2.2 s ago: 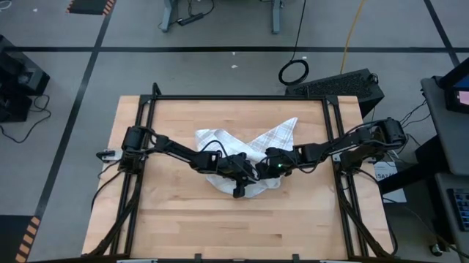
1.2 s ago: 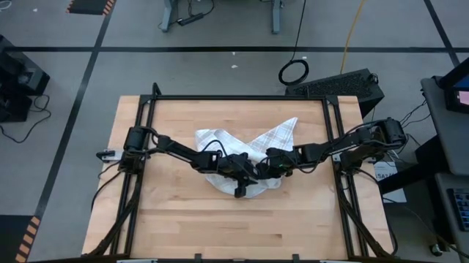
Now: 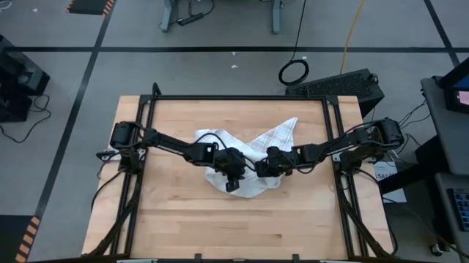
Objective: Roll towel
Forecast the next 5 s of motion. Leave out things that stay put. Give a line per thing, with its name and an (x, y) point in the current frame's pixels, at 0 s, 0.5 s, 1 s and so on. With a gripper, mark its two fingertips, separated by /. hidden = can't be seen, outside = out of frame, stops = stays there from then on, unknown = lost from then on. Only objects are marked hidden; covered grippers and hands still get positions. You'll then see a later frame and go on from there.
robot's left gripper: (243, 172)/(244, 178) (250, 172)/(251, 179) (250, 171)/(253, 182) (251, 165)/(254, 171) (257, 164)/(257, 165) (257, 167)/(257, 168) (247, 157)/(247, 158) (244, 166)/(245, 166) (244, 167)/(245, 168) (250, 164)/(250, 165) (248, 173)/(248, 174)
robot's right gripper: (259, 174)/(259, 174) (253, 171)/(253, 171) (253, 168)/(253, 168) (253, 166)/(253, 166) (254, 166)/(256, 167) (263, 171)/(270, 170) (262, 168)/(269, 164) (260, 168)/(266, 163) (259, 169)/(260, 168) (257, 177)/(257, 177) (259, 186)/(259, 186)

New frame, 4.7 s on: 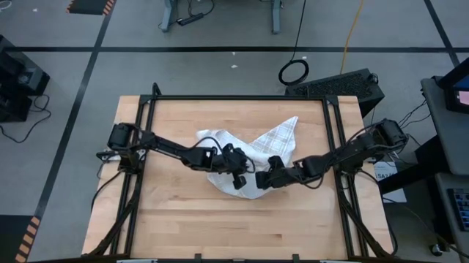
robot's left gripper: (249, 166)/(249, 167) (248, 177)/(248, 178) (246, 177)/(246, 178) (251, 183)/(251, 184) (255, 187)/(255, 191) (255, 186)/(255, 194) (255, 184)/(255, 193) stops

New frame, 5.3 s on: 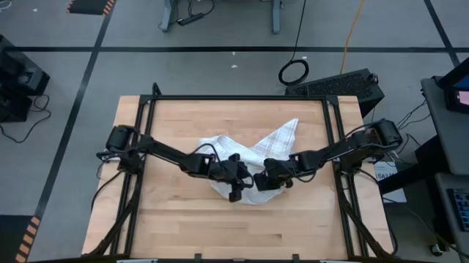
white checked towel: (249, 164) (251, 175) (257, 184) (259, 189) (260, 189) (256, 174) (252, 159) (242, 167) (245, 175) stops
robot's left gripper: (252, 176)/(252, 185) (257, 172)/(254, 182) (243, 153)/(242, 161) (227, 149)/(228, 156) (238, 163)/(238, 171) (232, 166)/(232, 167) (202, 132)/(202, 132) (186, 136)/(188, 138) (207, 147)/(207, 154) (243, 164)/(242, 171) (254, 178)/(253, 186)
robot's right gripper: (259, 190)/(259, 190) (257, 193)/(257, 193) (277, 199)/(277, 199) (285, 205)/(285, 205) (283, 201)/(283, 201) (280, 195)/(280, 195) (273, 178)/(273, 178) (278, 195)/(278, 195) (282, 201)/(282, 201) (279, 199)/(279, 199) (271, 186)/(271, 186)

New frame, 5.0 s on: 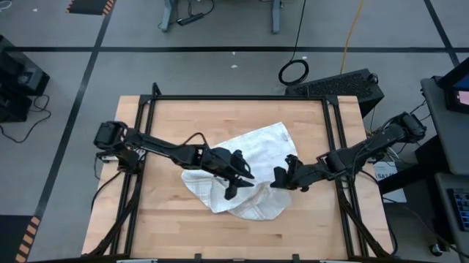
robot's left gripper: (254, 178)/(253, 186) (258, 179)/(258, 186) (256, 186)/(256, 191) (252, 186)/(251, 192) (254, 186)/(253, 193) (260, 179)/(259, 185) (263, 184)/(260, 189) (262, 191)/(262, 192) (261, 190)/(261, 191) (259, 184)/(257, 190) (244, 192)/(244, 192)
robot's right gripper: (271, 186)/(271, 186) (264, 184)/(264, 184) (268, 192)/(268, 192) (264, 199)/(264, 199) (266, 201)/(271, 201) (276, 202)/(281, 201) (268, 206)/(271, 201) (269, 206)/(273, 201) (274, 206)/(278, 201) (275, 205)/(279, 201) (279, 192)/(284, 188)

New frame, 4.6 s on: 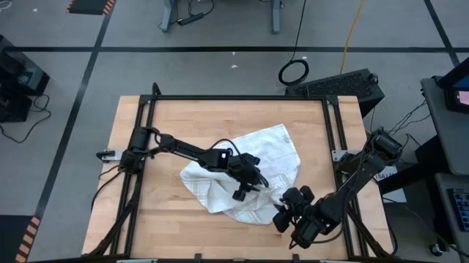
robot's left gripper: (262, 184)/(259, 190) (243, 194)/(243, 194) (238, 200)/(238, 201) (235, 199)/(235, 199) (229, 200)/(229, 200) (228, 188)/(228, 189) (253, 197)/(252, 198) (242, 210)/(241, 211) (231, 199)/(231, 199) stops
robot's right gripper: (275, 204)/(279, 199) (278, 191)/(283, 187) (263, 186)/(270, 183) (257, 190)/(265, 185) (263, 193)/(263, 192) (270, 201)/(270, 201) (274, 207)/(274, 207) (285, 204)/(285, 203) (285, 214)/(288, 211) (268, 224)/(271, 219) (256, 228)/(259, 222)

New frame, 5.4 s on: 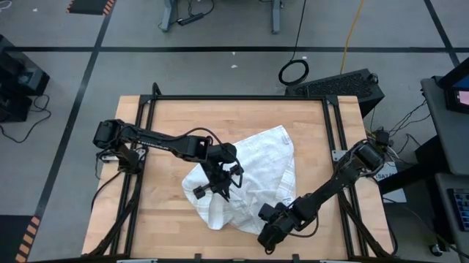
white checked towel: (245, 183) (246, 183) (246, 183) (245, 183) (245, 183) (245, 183) (245, 184) (245, 186) (245, 193) stops
robot's left gripper: (229, 200)/(229, 200) (232, 202)/(231, 202) (232, 207)/(232, 207) (237, 202)/(237, 202) (237, 200)/(237, 201) (236, 206)/(235, 206) (237, 208)/(237, 208) (230, 211)/(229, 211) (231, 226)/(231, 227) (237, 219)/(237, 219) (239, 217)/(239, 218)
robot's right gripper: (262, 231)/(263, 231) (258, 219)/(259, 219) (256, 216)/(257, 208) (258, 209)/(259, 201) (256, 216)/(258, 209) (254, 212)/(256, 205) (245, 212)/(246, 208) (252, 247)/(252, 247) (281, 249)/(283, 241) (286, 220)/(288, 209) (282, 223)/(282, 215)

